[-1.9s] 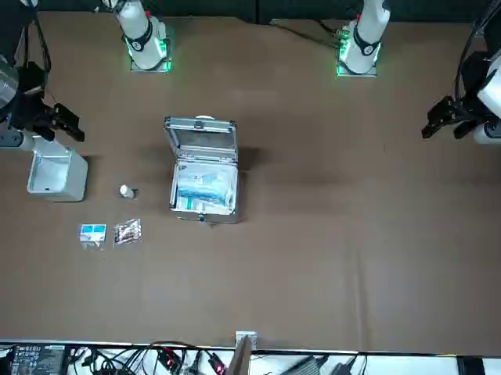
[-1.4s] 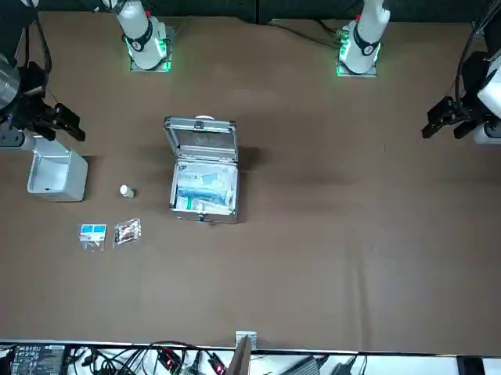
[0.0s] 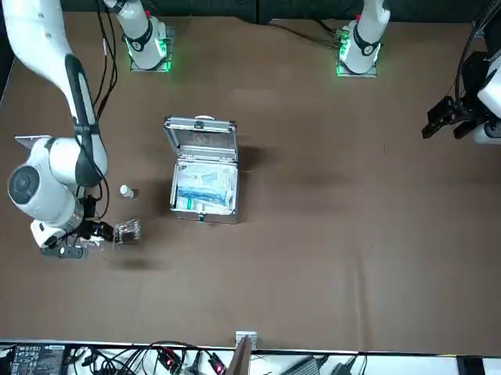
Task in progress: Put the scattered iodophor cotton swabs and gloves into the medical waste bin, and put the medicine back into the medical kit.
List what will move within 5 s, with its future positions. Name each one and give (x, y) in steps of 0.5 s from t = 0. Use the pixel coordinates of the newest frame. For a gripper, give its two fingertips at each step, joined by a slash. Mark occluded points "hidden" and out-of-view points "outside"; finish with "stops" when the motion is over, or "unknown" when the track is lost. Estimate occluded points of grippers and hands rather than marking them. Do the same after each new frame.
clear packet of cotton swabs: (128, 232) (128, 232) (128, 232) (128, 232) (128, 232) (129, 232) (129, 233) (107, 232) (77, 211) (56, 196) (57, 192)
left gripper: (112, 237)/(97, 237) (116, 242)/(108, 245) (119, 244)/(115, 249) (120, 243)/(117, 248) (119, 243)/(117, 247) (118, 242)/(116, 246) (117, 241)/(115, 245) (93, 234)/(91, 238) (63, 217)/(60, 220) (40, 199)/(38, 203) (39, 188)/(37, 192)

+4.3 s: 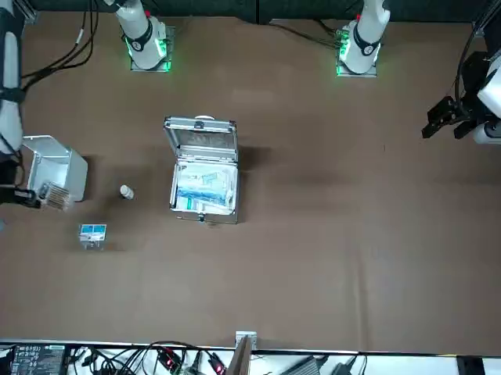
clear packet of cotton swabs: (56, 197) (57, 193) (58, 190) (59, 186) (59, 186) hidden hidden hidden hidden hidden hidden
left gripper: (41, 203)/(38, 206) (39, 192)/(37, 195) (38, 181)/(36, 184) (36, 170)/(34, 173) (48, 196)/(41, 196) (71, 216)/(63, 215) (78, 221)/(70, 223) (81, 225)/(74, 229) (83, 228)/(77, 234) (80, 233)/(76, 236) (79, 235)/(75, 239)

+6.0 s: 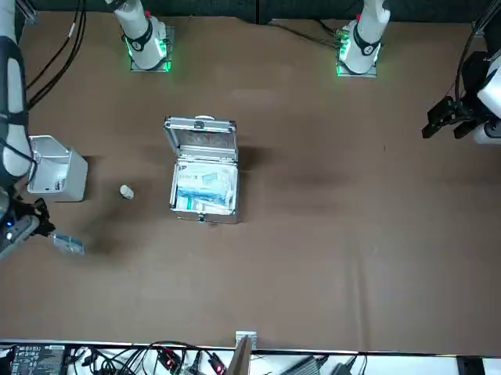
blue-labelled glove packet: (68, 245) (44, 213) (34, 181) (44, 173) (51, 177) (57, 181) hidden hidden (59, 182) stops
left gripper: (54, 231)/(50, 235) (29, 197)/(24, 202) (19, 162)/(14, 168) (32, 159)/(25, 165) (51, 170)/(37, 179) (70, 182)/(49, 194) (95, 188)/(74, 195) (124, 190)/(105, 191) (132, 191)/(115, 190) (133, 191)/(120, 191) (132, 191)/(123, 192)

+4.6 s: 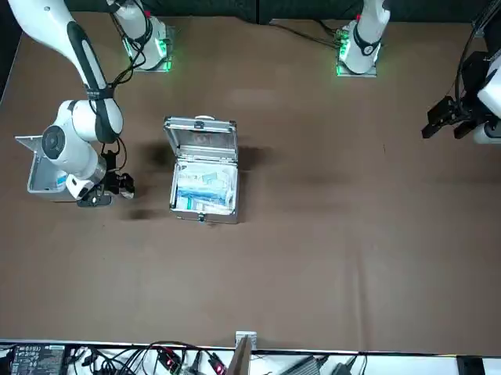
small white medicine bottle: (127, 192) (127, 192) (133, 204) (153, 208) (179, 200) hidden hidden hidden hidden hidden hidden
left gripper: (133, 191)/(121, 191) (132, 191)/(124, 192) (138, 202)/(129, 203) (158, 207)/(148, 207) (185, 197)/(175, 197) (196, 198)/(186, 198) (205, 201)/(194, 201) (212, 203)/(200, 203) (213, 204)/(198, 203) (215, 204)/(197, 204) (208, 210)/(186, 209)

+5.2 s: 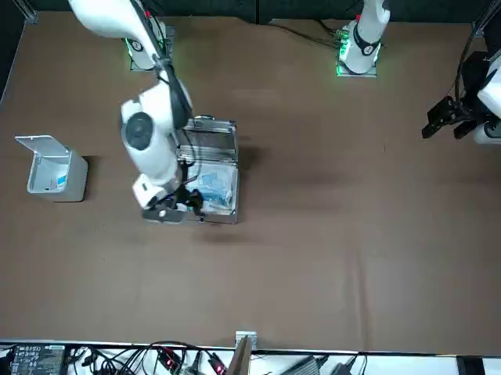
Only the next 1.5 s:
left gripper: (201, 216)/(177, 214) (153, 195)/(126, 194) (120, 168)/(90, 168) (100, 152)/(69, 152)

